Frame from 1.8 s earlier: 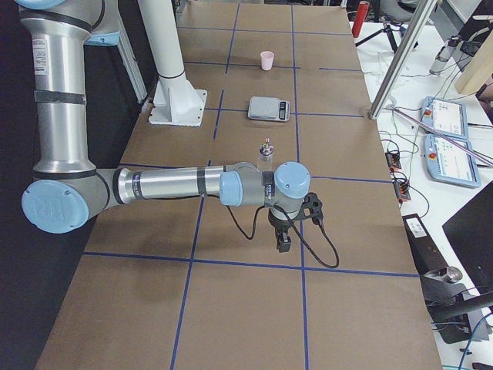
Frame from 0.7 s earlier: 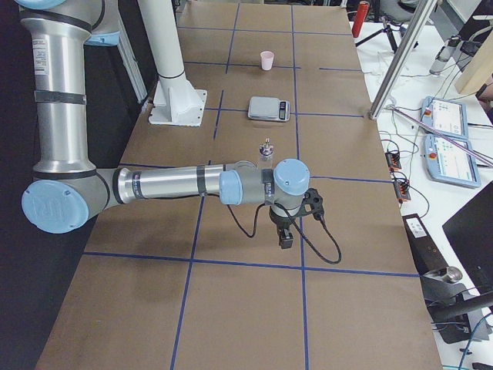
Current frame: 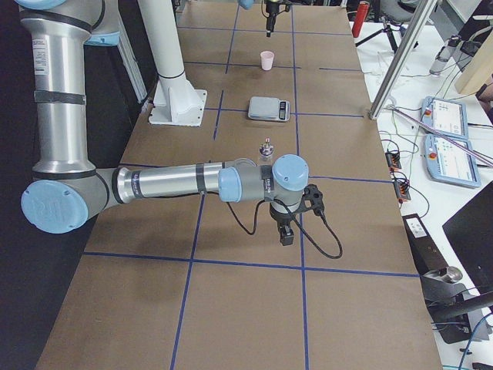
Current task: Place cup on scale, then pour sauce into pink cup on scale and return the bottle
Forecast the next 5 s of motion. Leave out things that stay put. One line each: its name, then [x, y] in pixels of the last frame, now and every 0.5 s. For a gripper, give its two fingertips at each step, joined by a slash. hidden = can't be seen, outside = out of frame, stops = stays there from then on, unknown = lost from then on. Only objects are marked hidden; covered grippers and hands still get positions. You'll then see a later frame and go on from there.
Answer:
pink cup: [267, 60] [267, 60] [266, 60] [266, 61] [266, 66] [267, 76] [267, 86] [266, 96] stops
robot's left gripper: [271, 36]/[268, 40] [270, 49]/[267, 54] [268, 51]/[266, 56] [267, 55]/[265, 58] [267, 54]/[267, 54] [270, 63]/[270, 63] [265, 84]/[265, 85] [265, 90]/[265, 91] [265, 90]/[265, 92] [272, 66]/[273, 69] [290, 29]/[289, 33]
robot's right gripper: [276, 215]/[283, 240] [274, 217]/[281, 242] [274, 217]/[281, 243] [274, 217]/[281, 243] [274, 217]/[281, 242] [275, 215]/[281, 241] [276, 215]/[283, 240] [277, 214]/[284, 239] [278, 213]/[287, 238] [280, 204]/[289, 228] [274, 183]/[281, 207]

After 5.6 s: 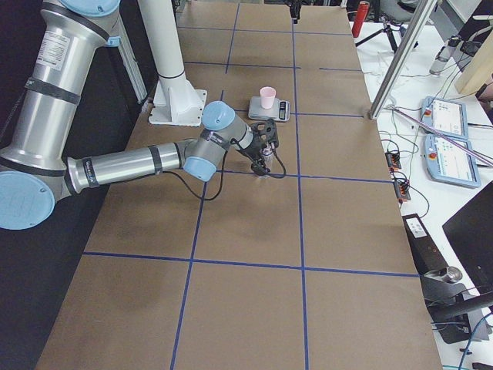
robot's left gripper: [297, 22]/[295, 26] [300, 18]/[298, 22] [303, 17]/[300, 22] [306, 18]/[303, 22] [307, 17]/[304, 22] [308, 16]/[305, 21] stops
robot's right gripper: [265, 150]/[268, 172] [259, 139]/[262, 160] [245, 150]/[249, 168] [242, 147]/[244, 164] [247, 145]/[248, 161] [253, 150]/[253, 166] [256, 154]/[256, 170] [258, 154]/[258, 169] [260, 157]/[259, 172] [263, 158]/[262, 174] [266, 157]/[265, 173]

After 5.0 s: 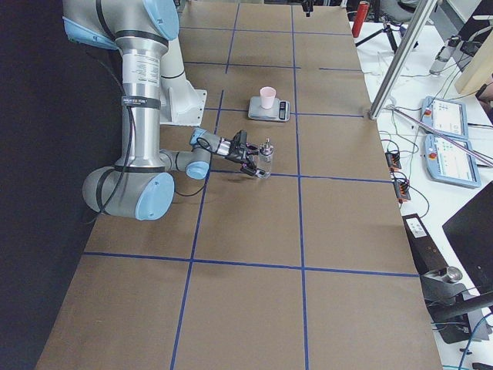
clear glass sauce bottle: [265, 160] [268, 154] [272, 147] [277, 140] [280, 120] [278, 115] [276, 111] stops
robot's right gripper: [266, 158]/[265, 173] [267, 159]/[266, 173] [276, 155]/[275, 166] [280, 142]/[280, 151] [283, 125]/[283, 131] [279, 121]/[281, 124] [276, 120]/[279, 118] [274, 118]/[278, 113] stops

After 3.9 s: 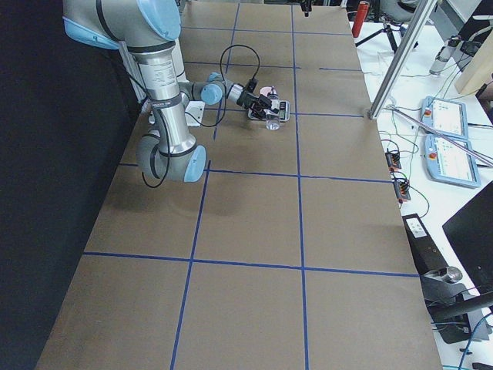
clear glass sauce bottle: [273, 110] [273, 110] [273, 110] [274, 110] [275, 109] [276, 106] [278, 103] [276, 108] [274, 116] [276, 125] [276, 136]
robot's right gripper: [273, 120]/[278, 113] [274, 120]/[279, 112] [274, 120]/[280, 111] [276, 117]/[281, 107] [277, 116]/[282, 105] [280, 114]/[285, 102] [281, 110]/[286, 98] [279, 114]/[283, 106] [275, 122]/[277, 125] [279, 129]/[279, 138] [280, 139]/[277, 149]

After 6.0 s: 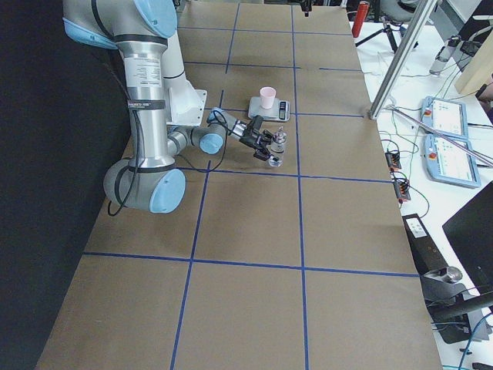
robot's right gripper: [282, 150]/[278, 160] [280, 155]/[277, 166] [278, 154]/[275, 164] [277, 155]/[274, 165] [275, 152]/[271, 167] [268, 149]/[264, 164] [256, 156]/[253, 171] [249, 174]/[247, 190] [265, 188]/[265, 206] [285, 209]/[288, 231] [288, 227]/[293, 253]

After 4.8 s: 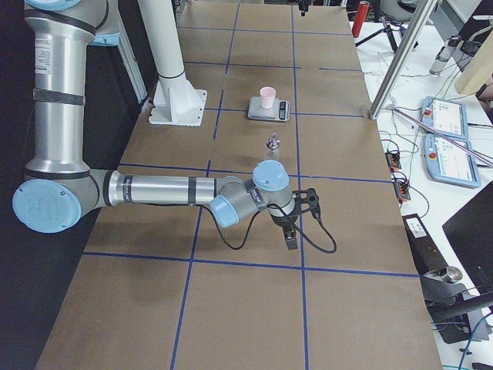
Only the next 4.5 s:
robot's left gripper: [305, 14]/[302, 18] [306, 9]/[303, 13] [305, 8]/[301, 13] [303, 5]/[299, 12] [301, 1]/[298, 7] outside outside stops
robot's right gripper: [290, 221]/[294, 246] [284, 228]/[290, 255] [285, 227]/[290, 254] [285, 227]/[290, 255] [282, 230]/[288, 258] [281, 234]/[287, 262] [283, 234]/[287, 263] [281, 236]/[283, 264] [283, 234]/[287, 260] [284, 234]/[288, 261]

